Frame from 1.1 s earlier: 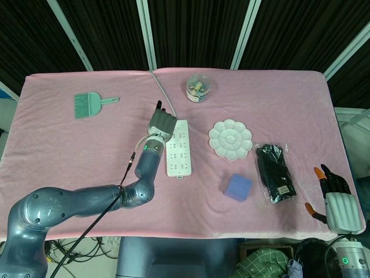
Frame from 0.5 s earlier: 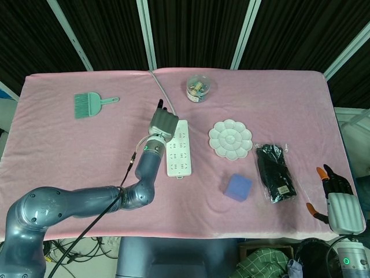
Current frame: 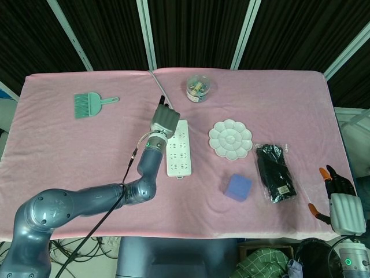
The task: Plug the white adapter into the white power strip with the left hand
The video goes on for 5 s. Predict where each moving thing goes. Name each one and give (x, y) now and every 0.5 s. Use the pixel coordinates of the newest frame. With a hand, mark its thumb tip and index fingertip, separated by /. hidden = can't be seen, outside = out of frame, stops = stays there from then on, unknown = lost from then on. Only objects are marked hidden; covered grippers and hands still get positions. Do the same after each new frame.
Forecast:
left hand: (170, 122)/(174, 114) (172, 126)/(177, 118) (173, 127)/(177, 120) (173, 127)/(178, 120) (174, 128)/(179, 120) (174, 128)/(180, 121) (176, 129)/(182, 122) (178, 130)/(185, 121) (181, 130)/(190, 119) (167, 135)/(175, 115) (97, 163)/(103, 126)

